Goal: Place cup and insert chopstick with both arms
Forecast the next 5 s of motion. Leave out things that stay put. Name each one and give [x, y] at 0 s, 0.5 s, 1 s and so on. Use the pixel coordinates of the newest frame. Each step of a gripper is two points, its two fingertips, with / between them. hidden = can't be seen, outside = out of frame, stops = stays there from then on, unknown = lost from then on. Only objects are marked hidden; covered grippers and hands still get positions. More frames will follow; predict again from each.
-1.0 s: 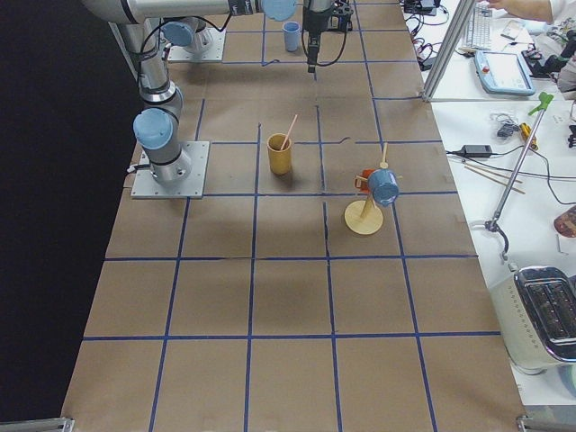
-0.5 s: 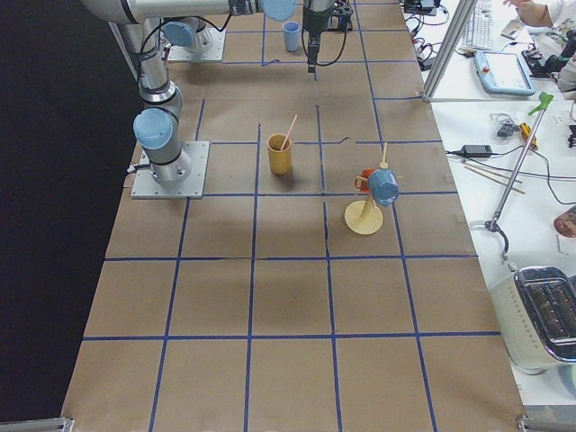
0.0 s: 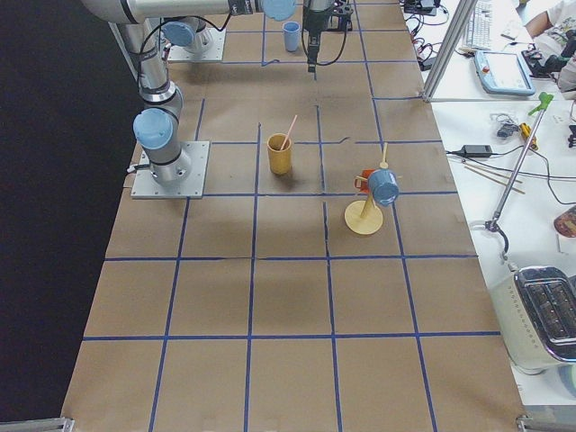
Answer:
light blue cup: [291, 36] [291, 36] [291, 36] hidden hidden hidden hidden [314, 67] [316, 80] [316, 84] [316, 86]
pink chopstick: [286, 138] [286, 138] [286, 138] [286, 138] [286, 138] [286, 138] [288, 133] [291, 127] [296, 111] [300, 91] [306, 74]
black gripper: [311, 73]/[311, 67] [314, 86]/[314, 80] [317, 99]/[317, 93] [310, 108]/[310, 101] [303, 116]/[303, 109] [296, 124]/[296, 118] [299, 118]/[299, 113] [304, 108]/[304, 105] [310, 89]/[310, 86] [314, 70]/[314, 67] [321, 53]/[321, 51]

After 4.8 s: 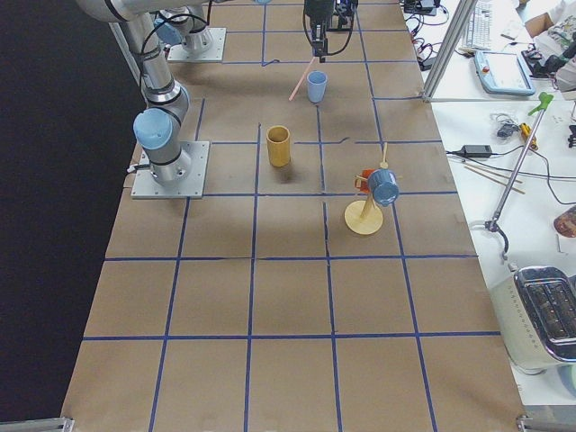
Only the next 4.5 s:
pink chopstick: [301, 79] [313, 67] [323, 55] [328, 50] [331, 56] [325, 68] [326, 71] [326, 74] stops
black gripper: [317, 58]/[317, 55] [328, 46]/[328, 43] [338, 35]/[338, 33] [342, 30]/[342, 27] [345, 37]/[345, 34] [340, 50]/[340, 47] [342, 52]/[342, 48] [343, 53]/[343, 49] [344, 56]/[344, 51] [332, 67]/[332, 61]

